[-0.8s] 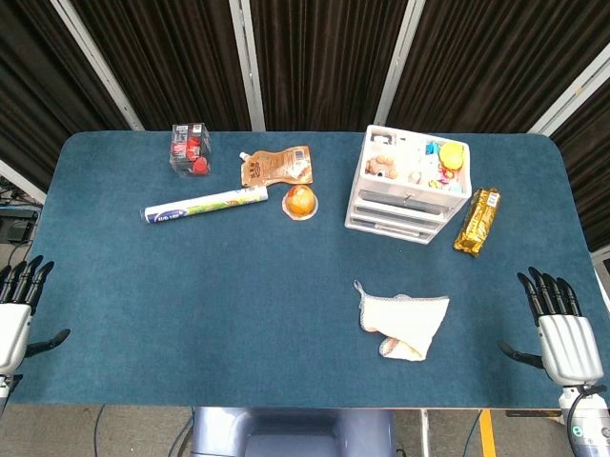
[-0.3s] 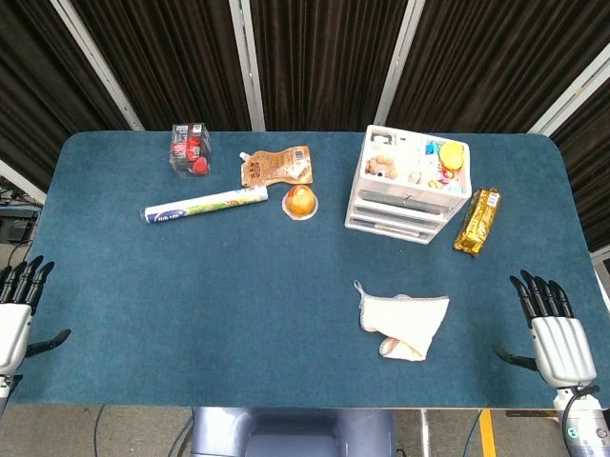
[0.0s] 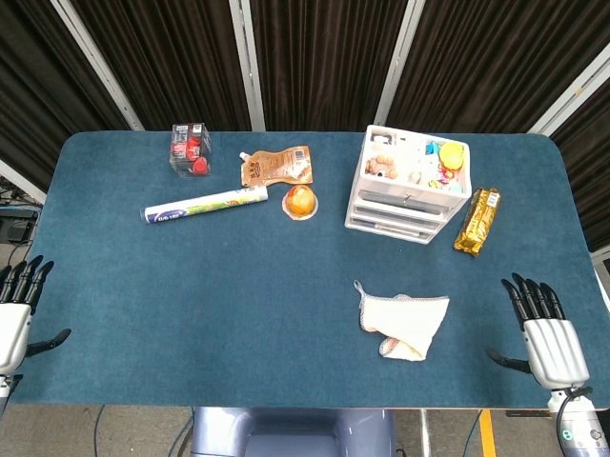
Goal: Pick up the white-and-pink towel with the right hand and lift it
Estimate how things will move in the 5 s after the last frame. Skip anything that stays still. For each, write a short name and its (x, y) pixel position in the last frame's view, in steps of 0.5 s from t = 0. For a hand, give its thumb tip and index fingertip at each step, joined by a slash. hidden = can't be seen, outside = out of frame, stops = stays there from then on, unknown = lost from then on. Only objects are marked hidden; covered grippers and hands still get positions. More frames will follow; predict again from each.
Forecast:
white-and-pink towel: (404, 323) (404, 323) (404, 323) (402, 323) (398, 309) (408, 271) (425, 248) (432, 247) (434, 246) (432, 247) (429, 249)
right robot hand: (486, 349)/(502, 280) (448, 352)/(451, 288) (417, 352)/(419, 298) (397, 346)/(402, 312) (399, 323)/(408, 308) (413, 288)/(424, 273) (429, 265)/(444, 251) (437, 262)/(451, 251) (439, 261)/(454, 251) (437, 262)/(452, 251) (433, 263)/(449, 253)

